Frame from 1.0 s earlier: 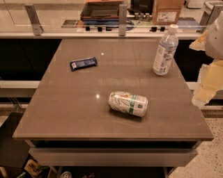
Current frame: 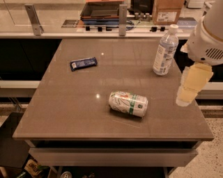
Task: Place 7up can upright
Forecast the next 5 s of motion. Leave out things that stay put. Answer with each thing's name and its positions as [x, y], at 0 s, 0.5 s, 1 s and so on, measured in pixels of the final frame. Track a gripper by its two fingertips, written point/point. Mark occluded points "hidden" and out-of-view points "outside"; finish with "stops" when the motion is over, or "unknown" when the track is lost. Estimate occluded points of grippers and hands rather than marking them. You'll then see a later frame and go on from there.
robot gripper with yellow fingers: [181, 104]/[182, 49] [167, 104]/[174, 53] [153, 106]/[164, 57] [139, 115]/[149, 67] [131, 120]/[141, 73] [127, 122]/[137, 76] [122, 122]/[133, 80] [120, 123]/[131, 85] [120, 124]/[130, 89] [121, 120]/[129, 94] [121, 115]/[129, 94]

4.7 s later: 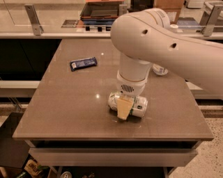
white and green 7up can: [128, 105] [127, 100] [129, 89] [135, 85] [136, 85] [136, 87] [136, 88] [140, 92] [142, 93] [143, 94] [144, 96]
robot gripper with yellow fingers: [122, 119]/[129, 96] [121, 114]/[128, 93] [121, 102]/[129, 82] [126, 96]/[133, 76] [127, 95]/[134, 75] [127, 96]/[133, 76] [126, 97]/[133, 78] [129, 100]/[136, 81] [131, 100]/[139, 83] [132, 100]/[140, 84] [132, 102]/[141, 86]

